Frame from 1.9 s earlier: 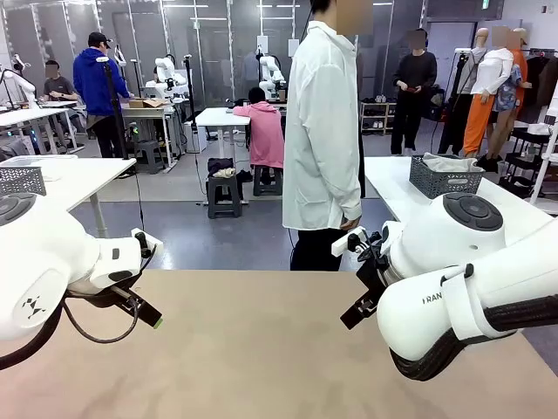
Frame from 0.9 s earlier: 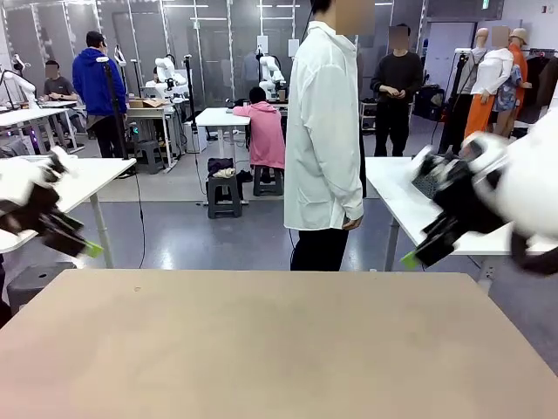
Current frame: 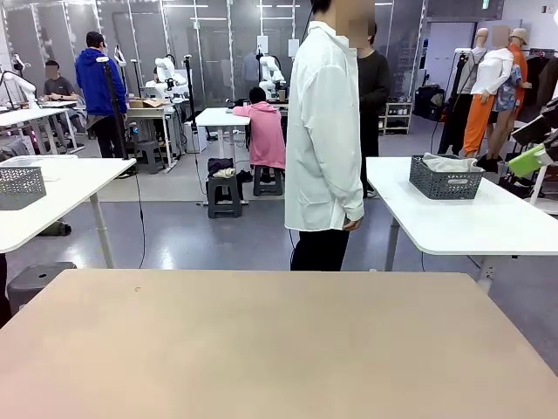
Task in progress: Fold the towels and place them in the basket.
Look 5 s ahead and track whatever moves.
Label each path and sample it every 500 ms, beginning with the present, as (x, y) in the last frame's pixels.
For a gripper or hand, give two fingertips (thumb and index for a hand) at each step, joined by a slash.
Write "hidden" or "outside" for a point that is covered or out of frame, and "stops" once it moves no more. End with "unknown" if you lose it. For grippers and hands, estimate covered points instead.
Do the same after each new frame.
gray plastic basket: (446, 177) (446, 177) (446, 177) (446, 177) (446, 177) (446, 177) (440, 177) (427, 171) (421, 148) (428, 128) (436, 113)
light gray towel: (450, 165) (450, 165) (450, 165) (450, 165) (450, 165) (450, 165) (444, 164) (432, 158) (423, 135) (415, 147) (414, 163)
hand on the left: (355, 228)/(344, 230) (358, 231)/(347, 233) (361, 229)/(349, 231) (364, 226)/(351, 228) (376, 218)/(364, 221) (425, 190)/(419, 197) (452, 173)/(448, 182) (443, 166)/(440, 176) (435, 138)/(437, 144) (439, 119)/(443, 125) (444, 106)/(449, 112)
robot's left gripper: outside/(2, 158) outside/(1, 159) outside outside stops
robot's right gripper: (511, 146)/(508, 170) (513, 146)/(509, 169) (537, 126)/(540, 148) outside stops

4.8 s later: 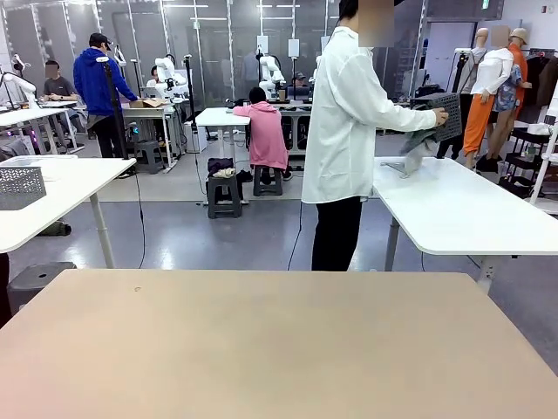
gray plastic basket: (435, 117) (439, 107) (439, 134) (440, 160) (475, 178) (504, 201) (515, 210) stops
light blue towel: (418, 139) (404, 159) (404, 160) (404, 160) (404, 161) (404, 161) (404, 161) (404, 161) (404, 158) (389, 169) (360, 192)
light gray towel: (410, 160) (420, 168) stops
hand on the left: (443, 109)/(448, 115) (446, 100)/(451, 107) (424, 135)/(428, 142) (403, 169)/(405, 178) (373, 205)/(369, 214) (350, 221)/(343, 228) (366, 227)/(356, 233) (378, 229)/(365, 234) (360, 229)/(348, 234) (365, 192)/(359, 199) (374, 158)/(374, 170)
hand on the right: outside (406, 101)/(412, 99) (415, 123)/(422, 122) (424, 144)/(431, 144) (446, 160)/(457, 159) (460, 175)/(476, 171) (434, 161)/(447, 161) (414, 148)/(425, 150) (414, 137)/(424, 138) (395, 132)/(404, 136) (371, 141)/(381, 149)

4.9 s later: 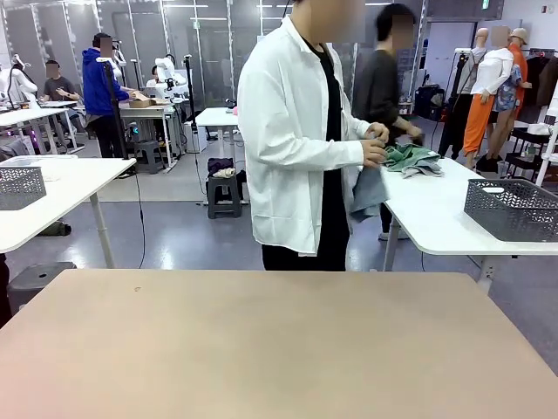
light blue towel: (369, 186) (332, 211) (301, 231) (260, 229) (253, 362) (253, 356) stops
hand on the left: (383, 143)/(385, 153) (325, 182)/(322, 194) (259, 197)/(255, 205) (180, 148)/(173, 161) (189, 298)/(190, 317) (200, 285)/(194, 306) (255, 254)/(255, 267) (298, 236)/(299, 245) (319, 233)/(313, 241) (340, 224)/(329, 229) (363, 213)/(356, 220)
hand on the right: (371, 134)/(381, 142) (361, 168)/(368, 175) (344, 201)/(349, 209) (349, 148)/(347, 161) (323, 296)/(323, 313) (313, 285)/(321, 301) (340, 252)/(348, 262) (357, 226)/(364, 231) (369, 194)/(376, 197) (385, 149)/(392, 150) (385, 121)/(392, 119)
robot's left gripper: outside outside outside outside outside outside outside outside/(14, 154) (12, 307)/(48, 266) (12, 317)/(48, 275) (20, 326)/(57, 283)
robot's right gripper: outside outside outside outside outside outside outside (480, 142)/(493, 170) (414, 242)/(418, 282) (408, 260)/(411, 302) (404, 262)/(409, 305)

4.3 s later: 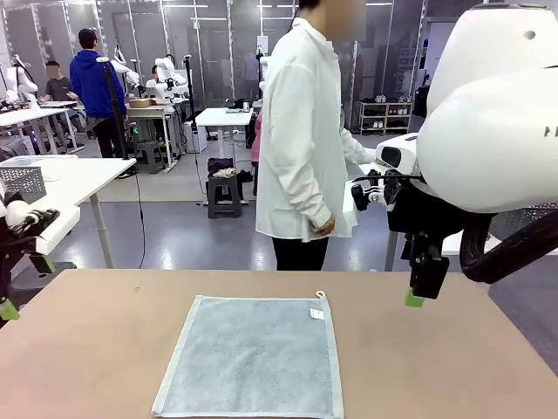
green towel: hidden hidden (393, 126) (391, 140) (388, 163) (390, 177) (428, 157) (429, 175) (414, 195) stops
hand on the left: (330, 228)/(318, 233) (354, 217)/(345, 224) (378, 207)/(373, 214) (396, 183)/(393, 192) (411, 150)/(408, 161) (426, 132)/(424, 145) (445, 120)/(442, 132) (424, 154)/(421, 165) (417, 179)/(414, 189) (435, 182)/(431, 192) (448, 187)/(442, 199)
hand on the right: (385, 161)/(392, 162) (385, 132)/(392, 131) (385, 104)/(392, 101) outside outside outside (417, 110)/(425, 108) outside outside outside outside
robot's left gripper: (11, 316)/(47, 274) (14, 318)/(50, 275) (61, 359)/(95, 312) (146, 416)/(170, 368) outside/(182, 376) outside/(182, 373) outside/(181, 373) outside/(174, 372) outside/(168, 378) outside/(166, 384) outside/(164, 394)
robot's right gripper: (408, 261)/(411, 304) (408, 257)/(412, 299) (387, 297)/(394, 345) (351, 354)/(351, 404) (342, 375)/outside (335, 403)/outside (334, 403)/outside (335, 398)/outside (335, 403)/outside (334, 404)/outside (334, 408)/outside

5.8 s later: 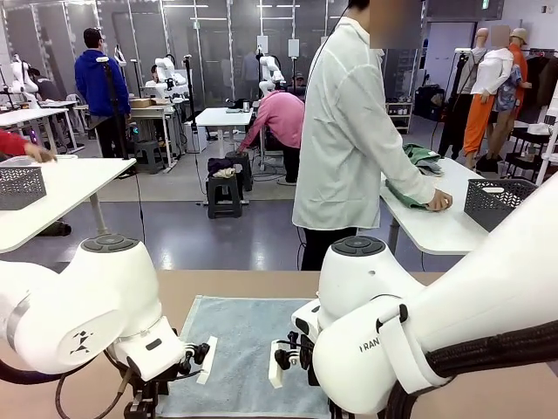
light blue towel: (253, 356) (253, 356) (253, 356) (253, 356) (253, 358) (254, 359) (254, 358) (254, 352) (258, 339) (258, 335) (258, 333)
green towel: (414, 194) (411, 188) (407, 182) (409, 181) (410, 188) (410, 192) (409, 192) (408, 192) hidden hidden hidden
hand on the left: (447, 201)/(442, 209) (422, 194)/(417, 203) (397, 188)/(392, 197) (390, 188)/(385, 198) (387, 190)/(382, 200) (400, 191)/(395, 201) (418, 192)/(413, 202) (421, 195)/(417, 204) (436, 198)/(429, 207) outside outside
hand on the right: outside outside (392, 157)/(400, 159) (405, 165)/(417, 165) (411, 185)/(426, 186) outside outside outside outside outside outside
robot's left gripper: outside/(163, 397) outside/(163, 402) outside/(166, 393) outside/(164, 399) (162, 408)/(162, 407) (161, 410)/(163, 405) (162, 409)/(164, 404) (186, 367)/(187, 363) (190, 331)/(191, 327) (179, 324)/(180, 321) (181, 323)/(182, 319)
robot's right gripper: (332, 409)/outside (331, 410)/outside (331, 407)/outside (331, 410)/outside (330, 417)/(330, 417) (330, 417)/outside (333, 417)/outside (318, 372)/(318, 375) (324, 343)/(325, 345) (331, 334)/(331, 336) (331, 330)/(331, 333)

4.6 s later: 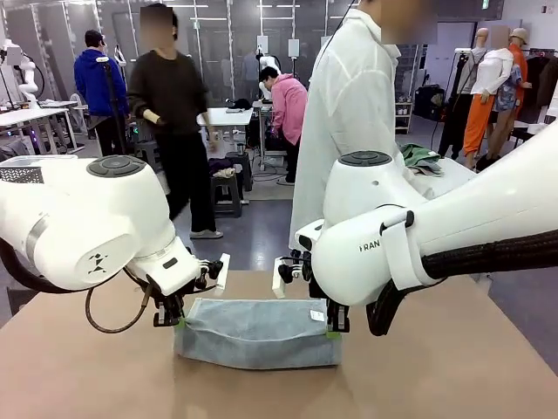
light blue towel: (258, 334) (258, 333) (261, 319) stops
green towel: (414, 158) (414, 158) (414, 158) (414, 158) (414, 158) (414, 158) (411, 151) (401, 128) (394, 143) (386, 158) (390, 151)
hand on the right: outside outside outside outside outside outside (397, 147)/(404, 144) (397, 110)/(403, 103) (394, 117)/(401, 112) (391, 125)/(399, 121) (390, 116)/(398, 113)
robot's left gripper: (179, 324)/(180, 321) (183, 317)/(184, 314) (196, 286)/(197, 283) (196, 277)/(196, 275) (191, 288)/(191, 285) (190, 294)/(190, 282) (197, 283)/(197, 262) (180, 260)/(185, 240) (154, 258)/(161, 240) (142, 258)/(151, 240) (127, 253)/(139, 238)
robot's right gripper: (331, 334)/(331, 336) (330, 324)/(330, 327) (330, 293)/(330, 295) (330, 287)/(330, 289) (326, 297)/(326, 299) (322, 288)/(324, 302) (315, 268)/(316, 294) (328, 258)/(305, 279) (352, 262)/(316, 258) (367, 309)/(331, 296) (360, 311)/(324, 297)

